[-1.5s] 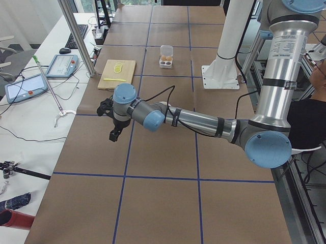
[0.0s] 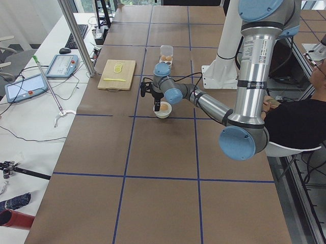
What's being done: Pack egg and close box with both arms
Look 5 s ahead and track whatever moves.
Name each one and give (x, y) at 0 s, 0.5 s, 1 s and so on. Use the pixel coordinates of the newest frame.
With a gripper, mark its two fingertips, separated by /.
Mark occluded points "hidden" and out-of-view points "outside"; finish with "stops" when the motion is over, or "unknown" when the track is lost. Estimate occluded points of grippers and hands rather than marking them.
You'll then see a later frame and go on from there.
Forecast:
robot's left gripper: (157, 111)/(158, 101) (160, 112)/(161, 102) (160, 112)/(160, 103) (161, 113)/(162, 104) (164, 112)/(165, 103) (163, 113)/(164, 105) (163, 114)/(164, 106) stops

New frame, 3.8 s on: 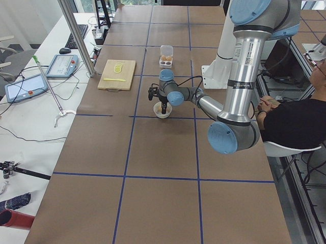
brown egg: (164, 107) (163, 107) (163, 107) (161, 101) (156, 84) (158, 74) (160, 64) (162, 56) (162, 58) (162, 61) (162, 61)
robot's left gripper: (164, 114)/(164, 106) (164, 114)/(164, 108) (164, 114)/(164, 109) (163, 108)/(163, 103) (157, 88)/(157, 82) (156, 70)/(157, 65) (161, 63)/(162, 58) (163, 60)/(165, 55) (164, 59)/(165, 54) (163, 61)/(166, 52) (161, 62)/(163, 52)

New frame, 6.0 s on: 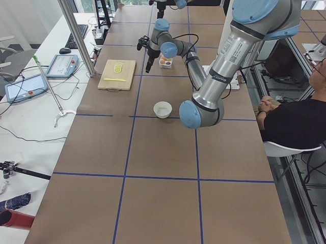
robot's left gripper: (149, 72)/(152, 63) (144, 77)/(148, 69) (142, 79)/(147, 70) (142, 82)/(146, 73) (143, 87)/(147, 78) (137, 106)/(144, 97) (120, 135)/(130, 124) (115, 157)/(126, 143) (121, 165)/(131, 151) (132, 169)/(140, 153) (131, 176)/(140, 160)
robot's right gripper: (159, 23)/(161, 20) (168, 39)/(170, 37) (173, 45)/(173, 45) (169, 52)/(169, 52) (167, 55)/(167, 55) (163, 51)/(164, 49) (152, 29)/(153, 23) (156, 9)/(155, 5) (159, 5)/(159, 1) (163, 6)/(163, 2) (165, 5)/(165, 1)

